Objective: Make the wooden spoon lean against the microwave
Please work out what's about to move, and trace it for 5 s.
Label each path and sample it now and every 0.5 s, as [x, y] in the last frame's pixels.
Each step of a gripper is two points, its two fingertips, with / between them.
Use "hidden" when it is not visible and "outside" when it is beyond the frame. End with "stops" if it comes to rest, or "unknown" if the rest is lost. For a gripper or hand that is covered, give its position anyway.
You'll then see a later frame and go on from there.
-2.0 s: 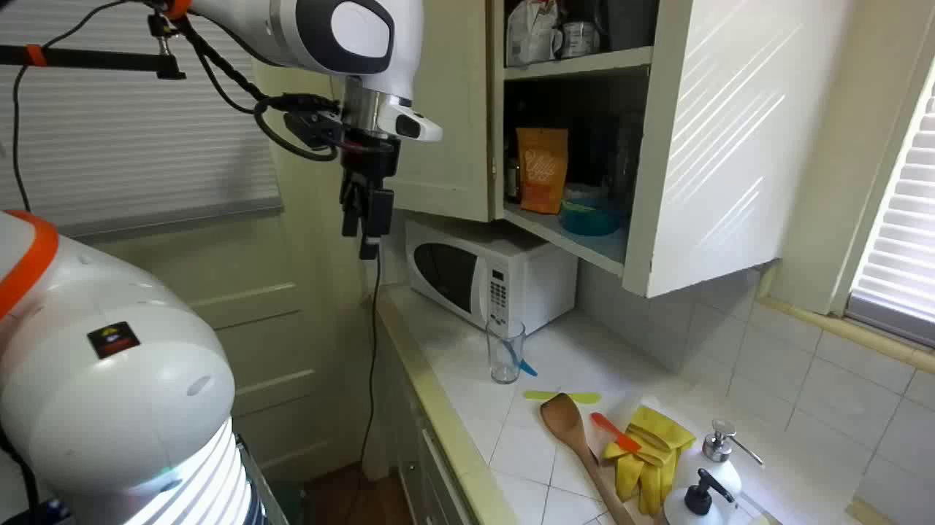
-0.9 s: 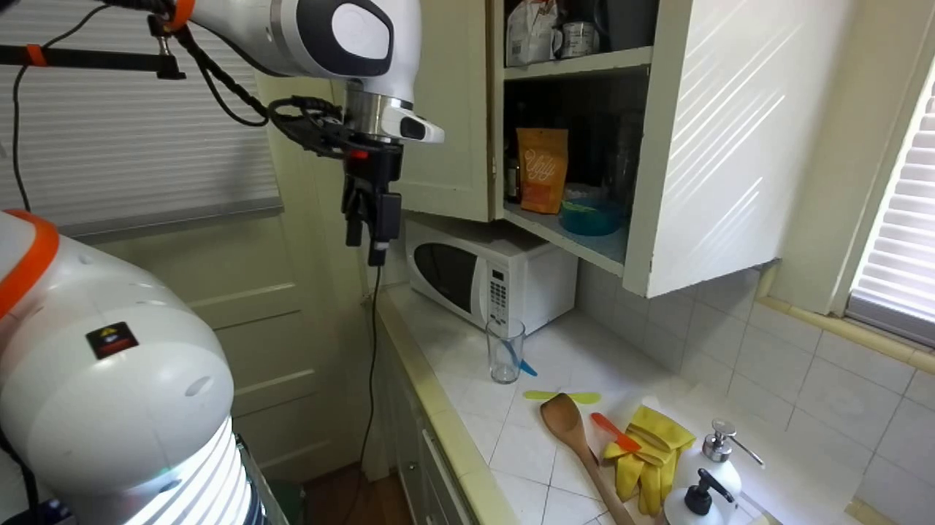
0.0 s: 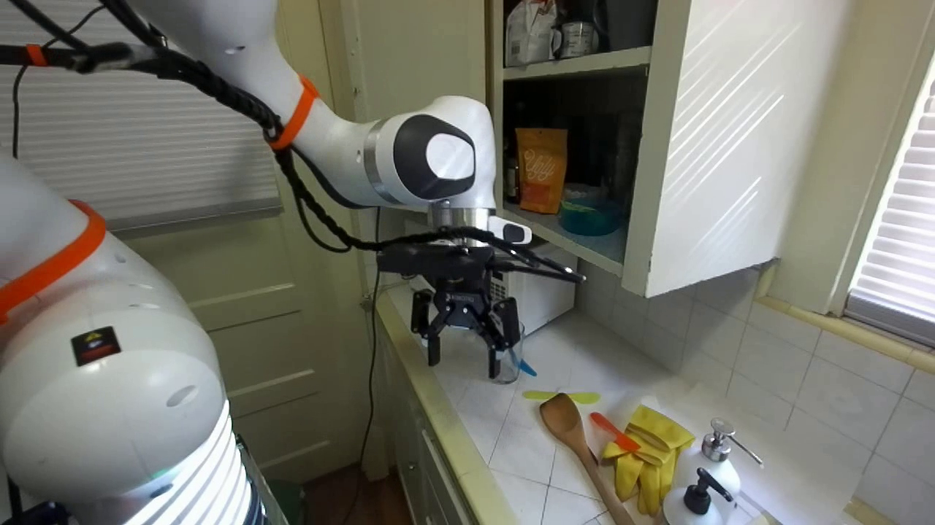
gripper: [493, 374]/[437, 365] [499, 379]/[443, 370] [548, 383]/[492, 386] [558, 442]/[502, 439] [561, 442]/[505, 439] [571, 447]/[515, 449] [585, 476]/[529, 481] [601, 473]/[548, 482] [602, 465]/[550, 475] [602, 451]/[553, 463] [592, 459]/[563, 467]

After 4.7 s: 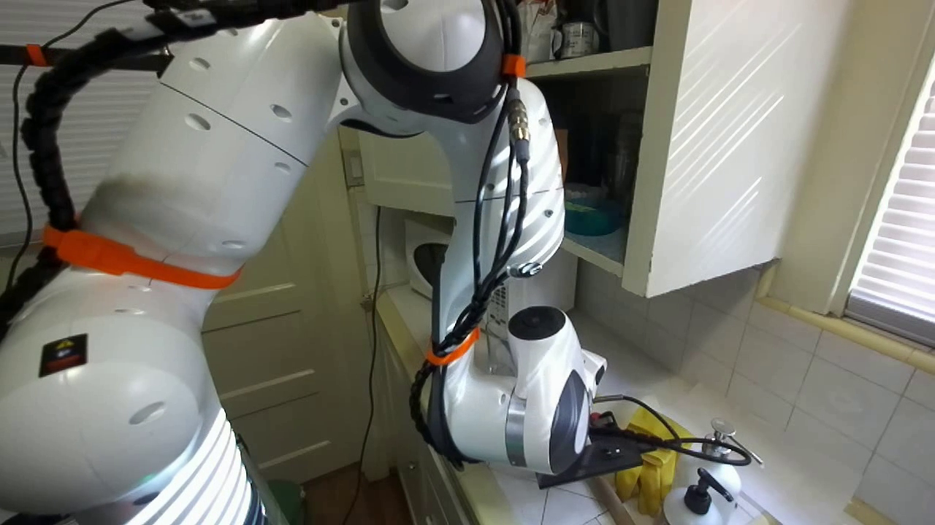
wooden spoon: [584, 455] [584, 455] [584, 455] [584, 455] [582, 454] [571, 437] [555, 410] [533, 374] [505, 332] hidden hidden
gripper: [598, 455]/[557, 466] [596, 461]/[565, 470] [609, 461]/[575, 473] [607, 466]/[580, 477] [598, 467]/[588, 471] [589, 432]/[579, 436] [573, 408]/[563, 412] [551, 369]/[542, 374] [507, 325]/[498, 331] [501, 277]/[492, 282] [530, 279]/[520, 281]

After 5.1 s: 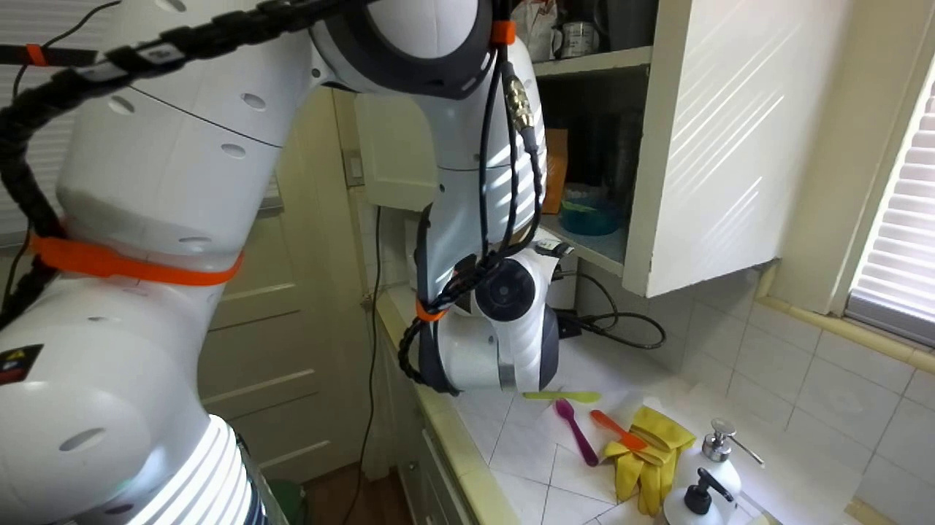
gripper: [531, 276]/[522, 279] [515, 249]/[506, 251] [516, 250]/[507, 251] [516, 250]/[507, 251] [516, 250]/[507, 251] [516, 250]/[507, 251] [515, 251]/[506, 253] [509, 250]/[500, 251] [502, 258]/[493, 259] [496, 267]/[487, 268] [496, 278]/[487, 279]

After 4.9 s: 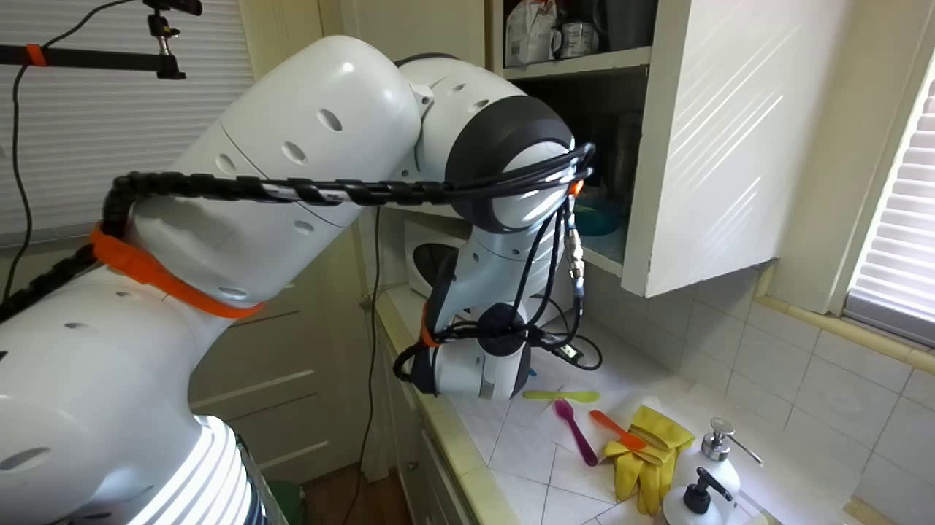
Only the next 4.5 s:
gripper: [496, 277]/[487, 277] [495, 283]/[486, 283] [496, 288]/[487, 288] [497, 294]/[489, 294] [499, 298]/[490, 298] [501, 302]/[491, 301] [510, 304]/[481, 303] [515, 289]/[477, 289] [517, 277]/[477, 274] [521, 299]/[477, 291]

